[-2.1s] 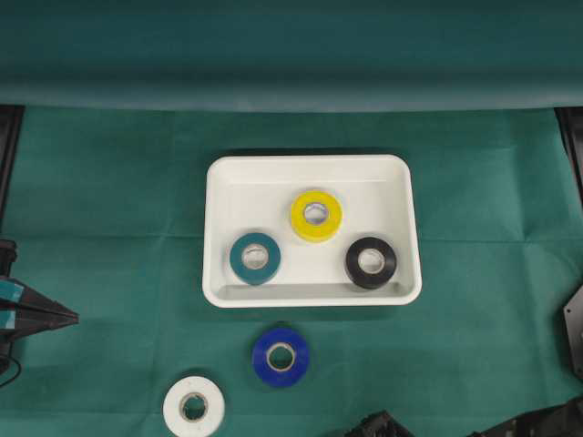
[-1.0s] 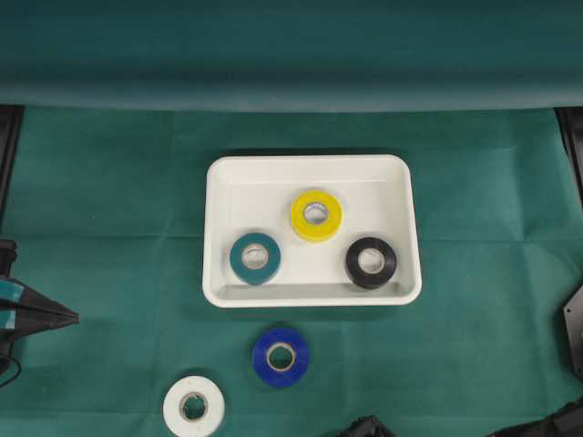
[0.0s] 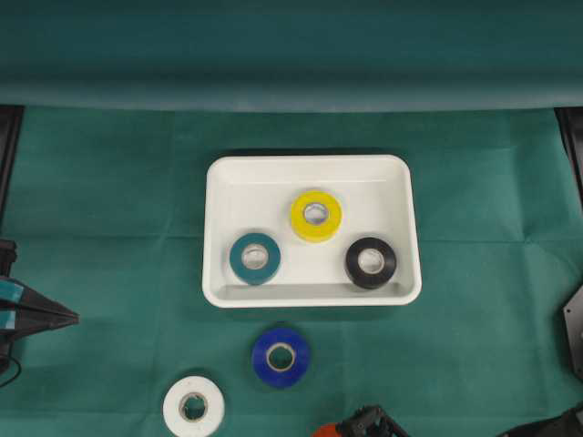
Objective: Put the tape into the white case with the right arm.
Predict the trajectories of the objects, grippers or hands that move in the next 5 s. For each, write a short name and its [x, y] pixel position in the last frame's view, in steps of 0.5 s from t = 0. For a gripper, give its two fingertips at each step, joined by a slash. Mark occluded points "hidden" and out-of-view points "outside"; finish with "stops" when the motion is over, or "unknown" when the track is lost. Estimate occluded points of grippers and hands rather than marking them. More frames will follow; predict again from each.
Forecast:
red tape roll: [332, 435] [328, 434] [323, 324] [326, 240] [326, 249] [320, 260] [317, 264] stops
right gripper: outside outside [324, 333]/[324, 349] [327, 247]/[327, 262] [326, 251]/[326, 269] [331, 247]/[332, 285] [382, 251]/[382, 299] [450, 259]/[448, 308] [482, 262]/[479, 311] [477, 289]/[480, 340] [465, 307]/[473, 358]

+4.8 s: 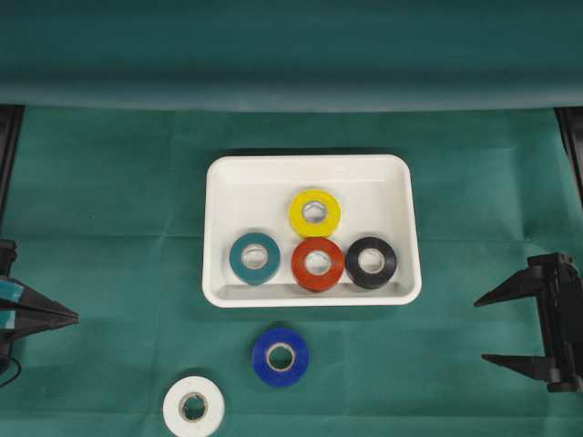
blue tape roll: [281, 357] [281, 357] [281, 357] [281, 357] [281, 357] [281, 357] [281, 357] [280, 356] [277, 352] [271, 342] [267, 307]
right gripper: [474, 305]/[481, 357] [452, 309]/[460, 361] [381, 329]/[388, 380] [305, 347]/[312, 400] [271, 362]/[278, 412] [269, 363]/[276, 411] [268, 361]/[275, 405] [268, 359]/[273, 393] [267, 358]/[271, 380] [266, 353]/[268, 370] [264, 317]/[265, 334]

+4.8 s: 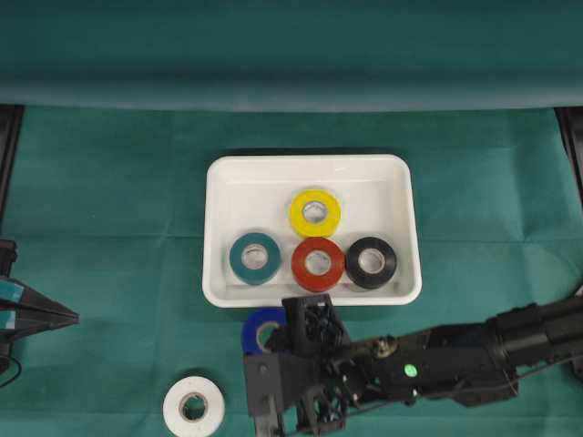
blue tape roll: [269, 334] [265, 274] [262, 214] [262, 203] [248, 203] [260, 202] stops
right gripper: [264, 345]/[266, 361] [263, 283]/[264, 300] [263, 221]/[263, 238] [261, 191]/[261, 222] [271, 189]/[270, 238] [355, 207]/[352, 256] [431, 228]/[427, 276] [450, 253]/[449, 303] [444, 305]/[454, 355] [423, 317]/[435, 367] [355, 337]/[367, 388]

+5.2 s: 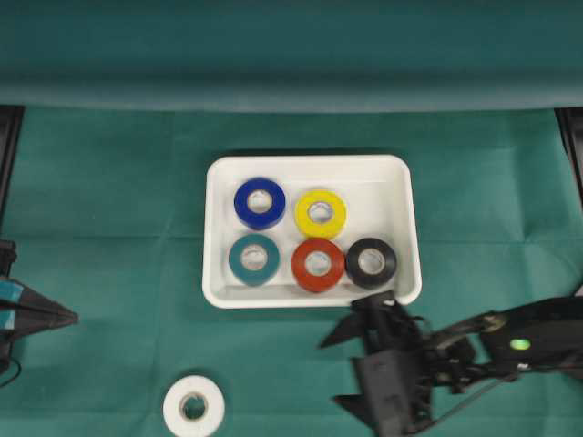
white tape roll: [193, 407] [193, 407] [193, 407] [193, 407] [193, 407] [193, 407] [190, 404] [183, 383] [186, 326] [201, 220] [263, 204]
right gripper: [318, 346]/[331, 399] [239, 389]/[252, 435] [197, 402]/[203, 435] [185, 402]/[185, 435] [184, 400]/[185, 435] [182, 409]/[186, 435] [181, 408]/[185, 432] [179, 392]/[183, 412] [184, 336]/[187, 354] [199, 226]/[199, 245] [260, 209]/[259, 228]

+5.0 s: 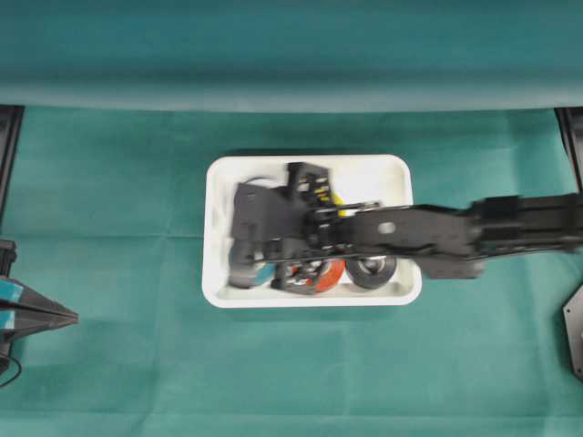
white tape roll: [263, 204] [301, 203] [339, 202] [369, 201] stops
right gripper: [261, 208]/[260, 228] [298, 205]/[297, 227] [336, 201]/[333, 226] [377, 200]/[372, 228] [426, 205]/[417, 243] [475, 211]/[462, 258] [468, 246]/[462, 297] [468, 280]/[471, 333] [476, 282]/[480, 335] [487, 280]/[491, 334] [488, 293]/[495, 347]

